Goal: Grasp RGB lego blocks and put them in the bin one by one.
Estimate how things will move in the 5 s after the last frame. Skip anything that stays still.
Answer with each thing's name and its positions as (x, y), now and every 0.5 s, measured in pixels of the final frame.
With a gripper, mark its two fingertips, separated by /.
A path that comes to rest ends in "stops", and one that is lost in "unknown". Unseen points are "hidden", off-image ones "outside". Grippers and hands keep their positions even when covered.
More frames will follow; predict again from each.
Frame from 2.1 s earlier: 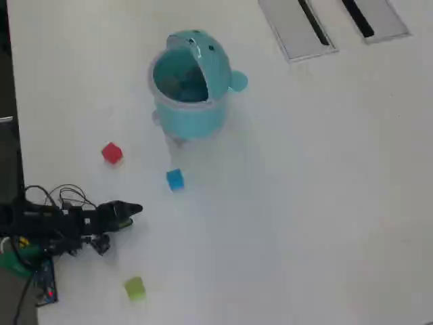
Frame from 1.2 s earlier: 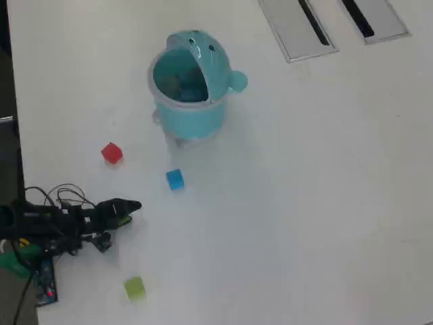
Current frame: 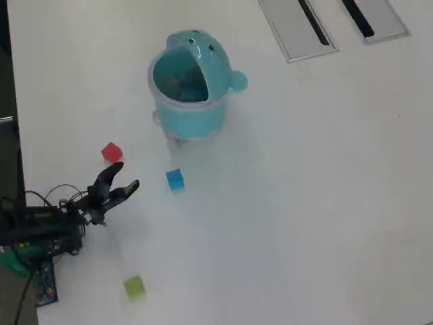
red block: (112, 153) (112, 153) (112, 153) (112, 153) (112, 153) (112, 153) (112, 153) (112, 152) (110, 148) (111, 133) (118, 110)
gripper: (125, 163)/(135, 176) (115, 152)/(127, 165) (116, 141)/(129, 153) (118, 143)/(130, 153) (91, 144)/(106, 149) (95, 153)/(109, 156) (100, 151)/(114, 154) (103, 147)/(116, 150) (104, 146)/(113, 148) (103, 128)/(113, 132) (117, 97)/(126, 105)

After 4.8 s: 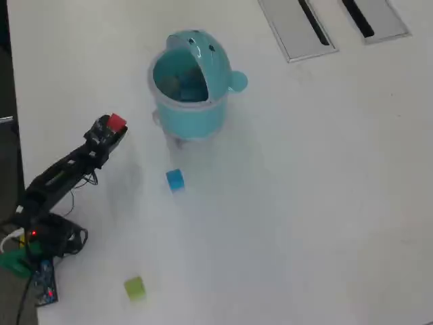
red block: (116, 123) (120, 91) (147, 74) (162, 64) hidden (196, 104) stops
gripper: (113, 113)/(122, 119) (118, 77)/(128, 85) (139, 55)/(149, 63) (162, 55)/(171, 63) (161, 52)/(173, 60) (146, 51)/(159, 60) (139, 77)/(152, 88) (131, 89)/(145, 103) (146, 126)/(157, 144) (151, 154)/(158, 173) (156, 184)/(158, 205)

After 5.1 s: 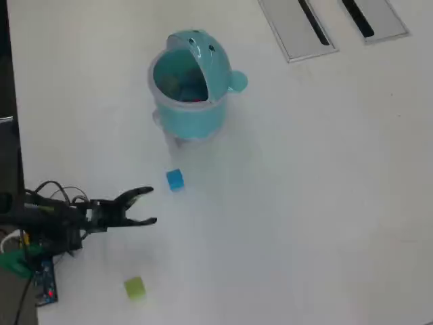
gripper: (157, 190)/(158, 211) (158, 214)/(154, 234) (157, 240)/(148, 258) (148, 256)/(135, 273) (139, 268)/(123, 281) (146, 283)/(130, 295) (148, 285)/(132, 297) (153, 287)/(137, 299) (148, 287)/(132, 298) (146, 281)/(130, 293) (148, 288)/(139, 295)

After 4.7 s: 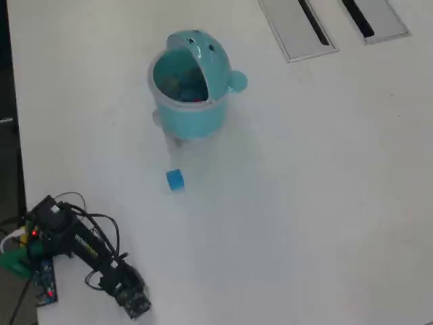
green block: (137, 290) (144, 280) (151, 270) (151, 243) (148, 214) (148, 186) (149, 152) (155, 124) (161, 95) (170, 91) (180, 94)
gripper: (141, 285)/(132, 293) (161, 288)/(152, 296) (163, 269)/(155, 279) (162, 232)/(157, 244) (158, 204)/(156, 216) (156, 178)/(158, 189) (156, 141)/(162, 151) (157, 105)/(164, 111) (164, 87)/(172, 92) (167, 61)/(175, 65) (168, 52)/(177, 55)

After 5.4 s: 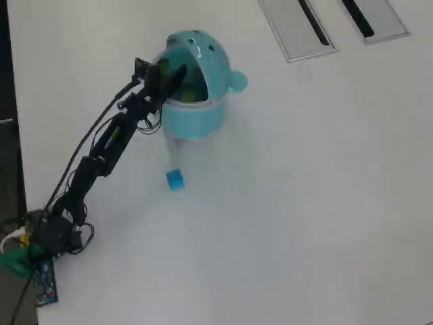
gripper: (173, 59)/(183, 63) (180, 66)/(190, 72) (183, 71)/(193, 77) (175, 73)/(183, 79) (166, 76)/(173, 83) (174, 91)/(181, 99) (178, 102)/(185, 110) (168, 124)/(175, 131) (160, 144)/(167, 152) (150, 154)/(158, 163) (153, 154)/(161, 162)

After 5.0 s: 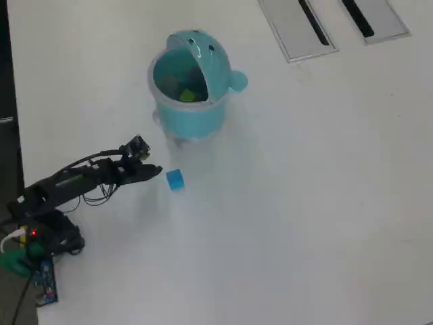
blue block: (175, 179) (175, 179) (175, 179) (176, 179) (179, 178) (185, 176) (186, 174) (189, 172) (190, 169) (180, 155) (168, 137)
gripper: (153, 154)/(160, 162) (160, 162)/(167, 171) (168, 162)/(174, 170) (173, 163)/(179, 172) (179, 165)/(185, 174) (176, 167)/(182, 176) (181, 165)/(186, 174) (185, 166)/(191, 174) (192, 163)/(198, 169) (179, 146)/(186, 153) (165, 123)/(172, 130)

